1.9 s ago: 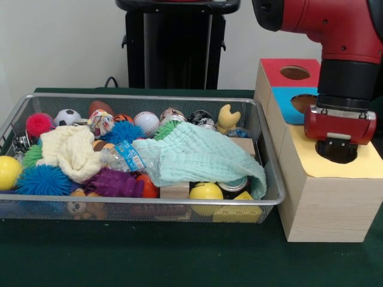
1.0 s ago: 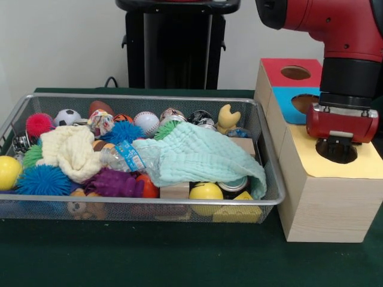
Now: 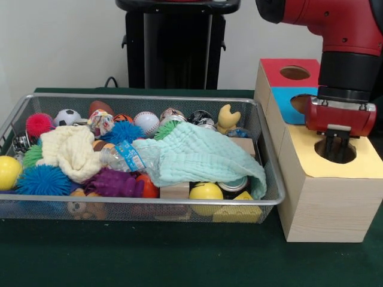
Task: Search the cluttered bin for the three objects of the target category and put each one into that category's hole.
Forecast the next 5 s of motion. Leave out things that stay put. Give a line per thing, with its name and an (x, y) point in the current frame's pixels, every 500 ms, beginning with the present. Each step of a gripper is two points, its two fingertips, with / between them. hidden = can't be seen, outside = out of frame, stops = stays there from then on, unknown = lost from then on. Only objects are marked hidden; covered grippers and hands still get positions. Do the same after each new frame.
gripper: (328, 175)/(328, 175) (327, 159)/(327, 159) (328, 142)/(328, 142) (321, 128)/(321, 128) (295, 116)/(295, 116) (267, 111)/(267, 111) (238, 98)/(238, 98) (190, 87)/(190, 87) (143, 92)/(143, 92) (135, 99)/(135, 99) (141, 110)/(141, 110)

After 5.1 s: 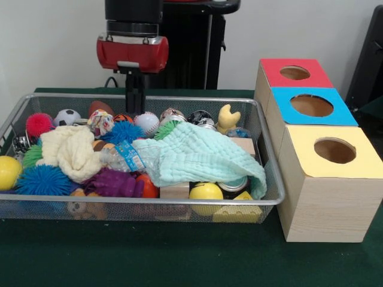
gripper: (131, 113)/(131, 113) (96, 113)/(96, 113) (97, 114)/(97, 114) (111, 120)/(111, 120) (114, 117)/(114, 117) (102, 115)/(102, 115) (105, 118)/(105, 118) (116, 125)/(116, 125) (108, 119)/(108, 119) (95, 115)/(95, 115) (90, 116)/(90, 116)

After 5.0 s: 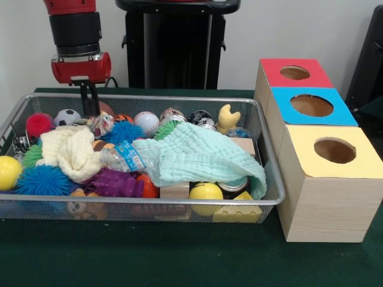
crumpled multicolored paper: (101, 124) (103, 124) (104, 126) (105, 126) (104, 121) (116, 121) (128, 117) (130, 116) (129, 116) (116, 120) (111, 121)
gripper: (91, 116)/(91, 116) (89, 118)/(89, 118) (96, 118)/(77, 119) (99, 118)/(79, 120) (115, 109)/(96, 111) (138, 109)/(119, 113) (166, 113)/(148, 118) (169, 114)/(151, 119) (164, 114)/(146, 118) (154, 112)/(135, 116) (146, 109)/(127, 113)

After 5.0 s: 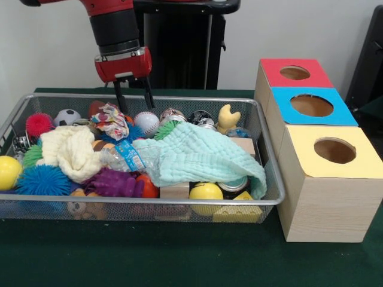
crumpled multicolored paper: (111, 121) (111, 121) (110, 121) (106, 124) (104, 126) (105, 125) (107, 124) stops
gripper: (146, 109)/(127, 113) (148, 110)/(128, 113) (146, 110)/(127, 113) (138, 112)/(119, 115) (131, 112)/(111, 115) (132, 111)/(112, 114) (132, 107)/(112, 110) (130, 100)/(109, 103) (122, 105)/(101, 107) (120, 116)/(99, 119) (123, 127)/(102, 130)

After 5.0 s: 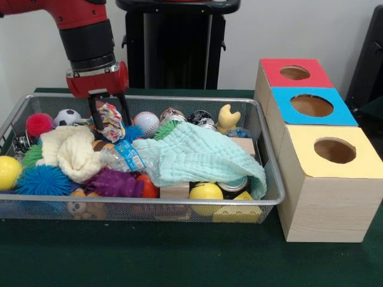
crumpled multicolored paper: (109, 123) (109, 124) (108, 125) (107, 127) (107, 126) (127, 112) (151, 103) (150, 103) (141, 109) (147, 121) (145, 133)
blue spiky ball with eyes: (125, 137) (126, 137) (126, 136) (124, 136) (123, 135) (124, 133) (157, 137) (159, 138) (154, 138) (157, 141) (157, 145)
mint green cloth: (201, 157) (201, 157) (201, 157) (201, 157) (201, 157) (203, 157) (209, 158) stops
gripper: (123, 127)/(102, 130) (122, 134)/(102, 137) (120, 137)/(105, 140) (111, 141)/(111, 141) (114, 138)/(113, 138) (134, 127)/(134, 127) (159, 116)/(159, 116) (157, 117)/(157, 117) (148, 122)/(148, 122) (153, 135)/(153, 135) (153, 147)/(153, 147)

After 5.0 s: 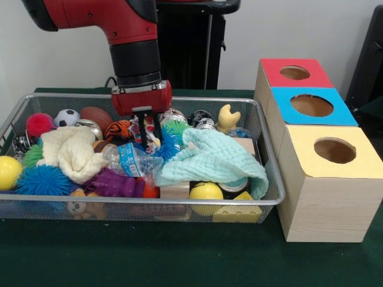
crumpled multicolored paper: (145, 133) (144, 133) (143, 133) (135, 132) (117, 130) (111, 130) (112, 130) (117, 129) (118, 130) (118, 130) (123, 131)
blue spiky ball with eyes: (157, 145) (156, 146) (156, 146) (153, 146) (147, 146) (145, 145) (146, 144) (147, 143) (144, 143) stops
gripper: (151, 149)/(150, 149) (154, 151)/(133, 153) (156, 151)/(135, 153) (147, 151)/(126, 152) (122, 149)/(101, 150) (122, 148)/(101, 149) (122, 148)/(101, 149) (127, 142)/(107, 143) (129, 129)/(109, 131) (126, 128)/(107, 130) (136, 131)/(117, 133)

